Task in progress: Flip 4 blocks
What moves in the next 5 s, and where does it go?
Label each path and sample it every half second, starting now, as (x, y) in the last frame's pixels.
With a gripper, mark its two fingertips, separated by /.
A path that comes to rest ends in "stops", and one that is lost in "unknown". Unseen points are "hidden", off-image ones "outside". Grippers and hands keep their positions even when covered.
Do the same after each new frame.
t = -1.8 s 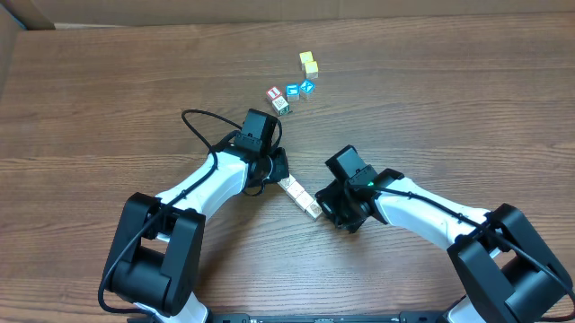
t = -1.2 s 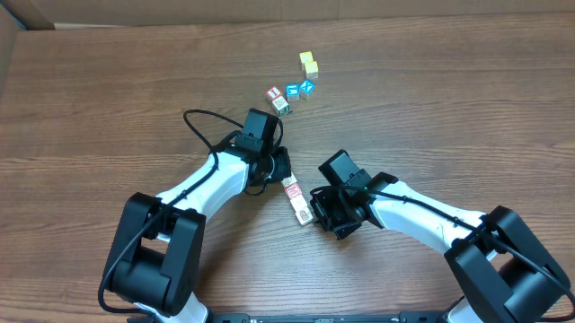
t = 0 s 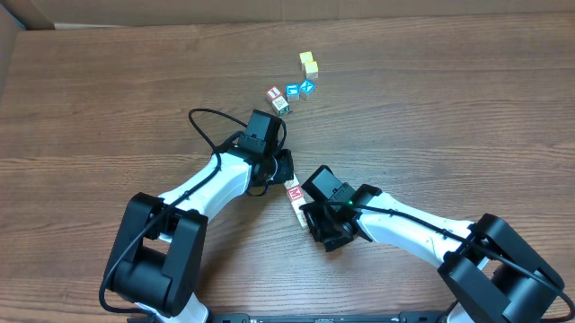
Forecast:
robot's left gripper: (285, 172)/(285, 172) (284, 172)/(284, 172) (278, 158)/(278, 158) (284, 169)/(284, 169) (283, 174)/(283, 174) (283, 174)/(283, 174) (285, 172)/(285, 172) (288, 167)/(288, 167) (292, 166)/(292, 166) (277, 145)/(277, 145) (261, 169)/(262, 169)
robot's right gripper: (312, 232)/(312, 232) (317, 232)/(317, 232) (324, 226)/(324, 226) (318, 238)/(318, 238) (312, 233)/(312, 233) (310, 231)/(310, 231) (307, 230)/(307, 230) (296, 228)/(296, 228) (295, 229)/(295, 229) (302, 220)/(302, 220) (329, 167)/(329, 167)

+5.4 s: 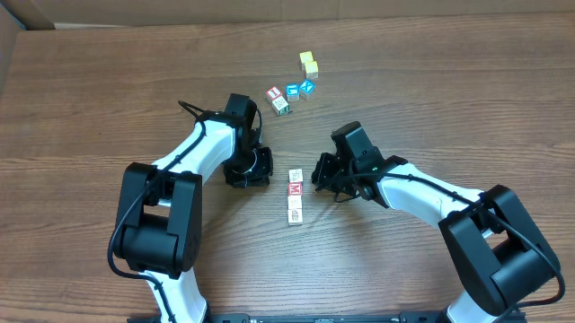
robot's left gripper: (266, 183)/(266, 183) (273, 184)/(273, 184) (273, 185)/(273, 185) (279, 197)/(279, 197) (284, 197)/(284, 197) (284, 199)/(284, 199) (286, 199)/(286, 199) (277, 211)/(277, 211) (283, 216)/(283, 216) (285, 216)/(285, 216) (275, 179)/(275, 179)
robot's right gripper: (314, 176)/(314, 176) (306, 179)/(306, 179) (306, 180)/(306, 180) (309, 185)/(309, 185) (309, 188)/(309, 188) (308, 189)/(308, 189) (308, 189)/(308, 189) (312, 195)/(312, 195) (314, 202)/(314, 202) (314, 202)/(314, 202) (320, 184)/(320, 184)

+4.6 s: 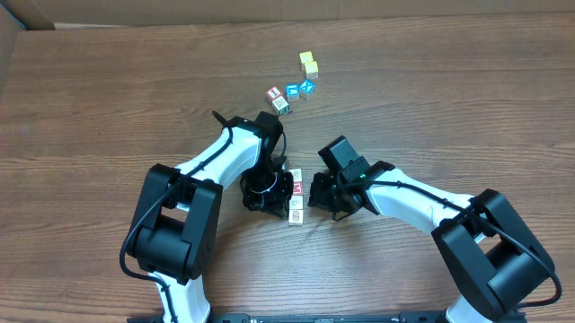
robot's left gripper: (285, 216)/(285, 216) (275, 174)/(275, 174) (279, 171)/(280, 171) (284, 147)/(284, 147) (292, 147)/(292, 147) (292, 149)/(292, 149) (292, 159)/(292, 159) (291, 161)/(291, 161) (293, 164)/(293, 164) stops
robot's right gripper: (313, 200)/(313, 200) (317, 180)/(317, 180) (317, 166)/(317, 166) (324, 184)/(324, 184) (297, 234)/(297, 234) (296, 241)/(296, 241) (297, 240)/(297, 240) (298, 236)/(298, 236) (298, 237)/(298, 237) (299, 233)/(299, 233) (301, 230)/(301, 230)

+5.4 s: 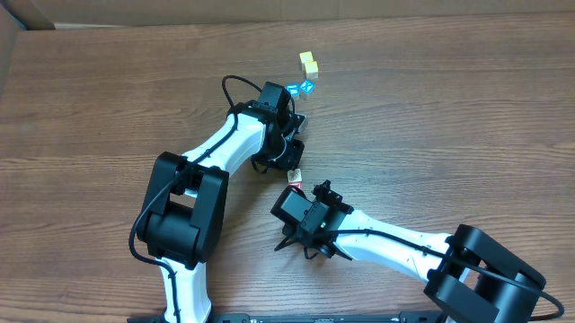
robot's left gripper: (294, 165)/(294, 165) (287, 126)/(287, 126) (252, 166)/(252, 166) (205, 147)/(205, 147) (193, 153)/(205, 149) (175, 158)/(217, 141) stops
robot's right gripper: (301, 229)/(301, 229) (302, 223)/(302, 223) (318, 191)/(318, 191) (273, 214)/(273, 214) (255, 205)/(255, 205) (278, 209)/(278, 209) (285, 205)/(285, 205) (287, 202)/(287, 202) (288, 201)/(288, 201) (285, 218)/(285, 218) (289, 218)/(289, 218)

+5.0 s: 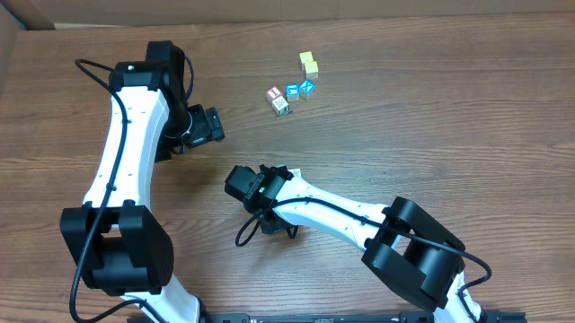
robot's right gripper: (289, 218)/(289, 218) (285, 215)/(285, 215) (292, 219)/(292, 219) (301, 229)/(301, 229) (299, 228)/(299, 228) (298, 229)/(298, 229) (294, 188)/(294, 188) (361, 135)/(408, 144) (376, 129)/(422, 141) stops

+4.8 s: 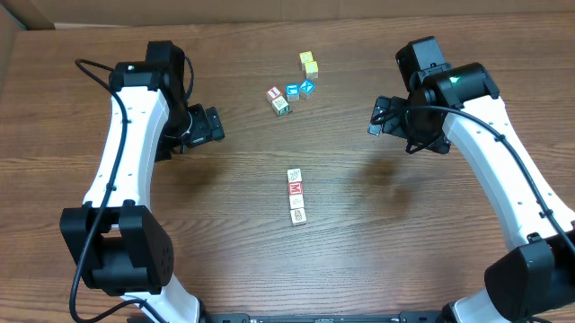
robot's right gripper: (376, 129)/(422, 141) (377, 128)/(423, 141) (421, 122)/(473, 137) (528, 199)/outside (527, 202)/outside (504, 210)/(566, 184) (443, 181)/(493, 167) (413, 186)/(457, 179) stops

